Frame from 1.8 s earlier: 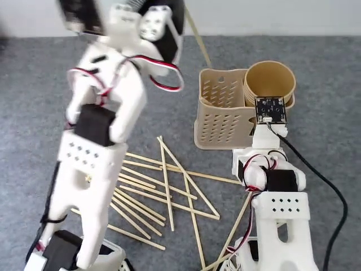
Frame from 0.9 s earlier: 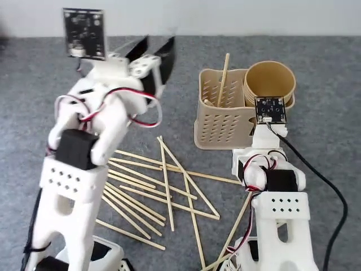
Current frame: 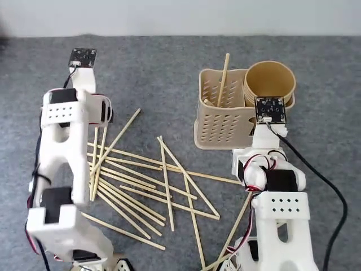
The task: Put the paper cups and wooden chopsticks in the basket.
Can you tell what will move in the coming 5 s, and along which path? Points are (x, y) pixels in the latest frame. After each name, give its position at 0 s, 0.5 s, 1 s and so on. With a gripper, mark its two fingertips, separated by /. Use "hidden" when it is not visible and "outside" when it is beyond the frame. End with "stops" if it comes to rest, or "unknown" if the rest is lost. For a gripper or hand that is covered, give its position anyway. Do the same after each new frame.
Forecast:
wooden chopstick: (94, 158) (94, 158) (94, 156) (94, 153) (94, 151) (94, 150) (94, 148) (94, 151) (93, 152) (81, 154) (82, 116)
wooden chopstick: (100, 157) (100, 157) (101, 156) (102, 155) (103, 155) (105, 157) stops
wooden chopstick: (113, 145) (113, 145) (114, 145) (115, 145) (117, 146) (120, 149) stops
left gripper: (90, 118)/(112, 117) (86, 126)/(105, 129) (87, 125)/(106, 128) (87, 124)/(106, 126) (88, 123)/(106, 125) (89, 122)/(106, 124) (91, 118)/(108, 120) (85, 121)/(108, 125) (88, 123)/(100, 126) (89, 125)/(93, 127) (85, 90)/(89, 91)

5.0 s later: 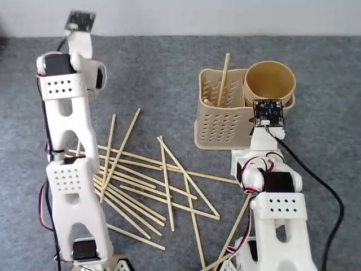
wooden chopstick: (82, 116) (118, 72) (178, 40) (210, 59) (220, 95) (215, 96) stops
wooden chopstick: (108, 158) (108, 158) hidden (108, 158) (108, 158) (108, 158) (108, 158) (108, 158) (108, 158) (107, 158) (111, 141)
wooden chopstick: (121, 150) (121, 150) (121, 150) (121, 150) (121, 150) (121, 150) (121, 150) (121, 150) (121, 150) (117, 148) (114, 130)
left gripper: (85, 90)/(89, 91) (111, 25)/(118, 25) outside (194, 2)/(205, 2) (178, 17)/(207, 18) (96, 58)/(122, 55) (102, 105)/(126, 109) (102, 124)/(131, 133) (103, 128)/(134, 138) (110, 133)/(129, 140) (119, 118)/(125, 120)

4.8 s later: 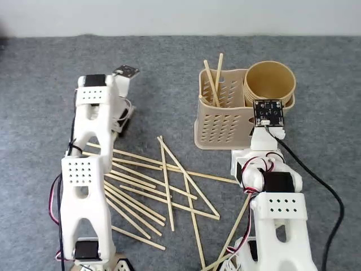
wooden chopstick: (106, 157) (118, 118) (130, 79) (151, 46) (208, 33) (226, 51) (220, 95) stops
wooden chopstick: (109, 145) (121, 109) (132, 74) (153, 43) (210, 32) (228, 50) (235, 92) stops
left gripper: (115, 134)/(121, 137) (125, 93)/(132, 95) (134, 52)/(142, 54) (153, 17)/(163, 17) (210, 3)/(220, 3) (227, 27)/(237, 30) (153, 18)/(195, 19) (68, 82)/(88, 82) (0, 133)/(2, 132) outside outside
right gripper: (251, 167)/(258, 167) (251, 167)/(258, 167) (251, 167)/(258, 167) (251, 167)/(258, 167) (251, 167)/(258, 167) (251, 167)/(258, 167) (247, 169)/(254, 169) (220, 168)/(227, 166) (187, 169)/(194, 163) (146, 173)/(156, 161) (127, 174)/(139, 157)

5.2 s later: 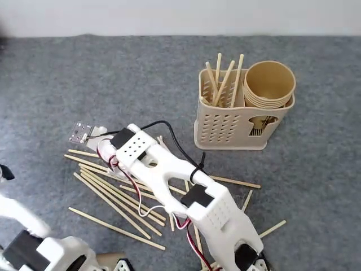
wooden chopstick: (115, 160) (115, 159) (115, 159) (114, 160) (116, 141) (136, 92) (187, 36) (229, 20) (228, 28) (220, 48) (222, 54)
wooden chopstick: (134, 156) (134, 156) (134, 156) (129, 164) (131, 149) (152, 104) (194, 47) (229, 29) (227, 34) (220, 55) (222, 62)
wooden chopstick: (151, 180) (152, 178) (153, 176) (155, 172) (137, 206) (111, 248) stops
wooden chopstick: (188, 177) (188, 177) (188, 177) (193, 174) (197, 177) stops
wooden chopstick: (167, 183) (168, 182) (170, 181) (171, 180) (176, 180) (182, 180) stops
right gripper: (123, 173)/(134, 155) (121, 170)/(131, 155) (120, 167)/(129, 155) (119, 164)/(122, 160) (120, 146)/(123, 141) (141, 97)/(146, 93) (188, 39)/(194, 36) (228, 6)/(234, 6) (227, 0)/(234, 0) (217, 23)/(224, 23) (219, 38)/(226, 38)

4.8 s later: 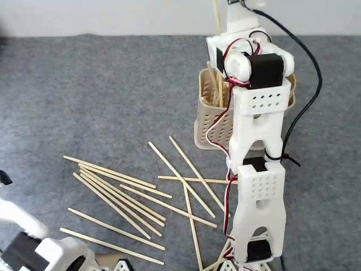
beige perforated basket: (241, 110) (241, 110) (241, 110) (241, 110) (241, 110) (241, 110) (234, 110) (221, 110) (208, 110) (217, 108) (227, 106)
stack of brown paper cups: (269, 89) hidden hidden hidden hidden (269, 89) (252, 92) (225, 97) (197, 102) (219, 95) (241, 89)
wooden chopstick: (215, 90) (216, 92) (217, 93) (218, 94) (218, 94) (218, 94) (206, 100) (187, 112) (168, 123) (180, 111) (191, 100)
wooden chopstick: (218, 97) (218, 97) (218, 97) (218, 97) (218, 97) (218, 97) (206, 104) (187, 115) (168, 126) (181, 116) (194, 106)
wooden chopstick: (220, 95) (220, 95) (220, 95) (220, 95) hidden hidden hidden hidden (172, 117) (190, 109) (207, 100)
wooden chopstick: (235, 92) (235, 92) (235, 92) (235, 92) hidden hidden hidden hidden (175, 114) (193, 106) (210, 98)
wooden chopstick: (220, 54) (224, 54) (228, 54) (230, 54) (225, 54) (220, 54) (206, 72) (186, 102) (167, 132) (182, 118) (197, 104)
wooden chopstick: (221, 62) (224, 62) (227, 62) (229, 62) (225, 64) (222, 66) (209, 82) (189, 108) (170, 133) (183, 122) (196, 110)
right gripper: (217, 38)/(224, 38) (222, 37)/(229, 37) (226, 36)/(233, 36) (229, 38)/(236, 38) (223, 48)/(230, 47) (217, 58)/(224, 57) (199, 81)/(206, 78) (172, 111)/(180, 108) (146, 142)/(153, 137) (160, 133)/(173, 127) (174, 124)/(192, 117)

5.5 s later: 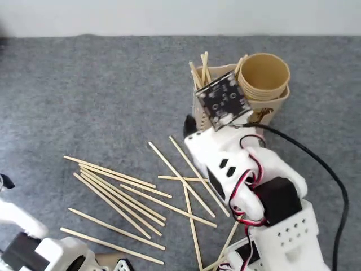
wooden chopstick: (199, 176) (199, 176) (199, 176) (199, 176) (197, 177) (188, 177) (172, 151) (193, 104) (227, 30) (232, 37) (230, 59)
wooden chopstick: (182, 180) (182, 180) (182, 180) (182, 180) (183, 179) (183, 177) (170, 150) (191, 101) (225, 28) (230, 35) (228, 58)
right gripper: (189, 115)/(212, 107) (179, 134)/(201, 124) (169, 153)/(191, 140) (159, 172)/(180, 157) (166, 169)/(181, 157) (168, 165)/(175, 160) (161, 142)/(167, 137) (179, 88)/(189, 82) (220, 15)/(230, 14) (227, 20)/(237, 20) (226, 40)/(235, 40)

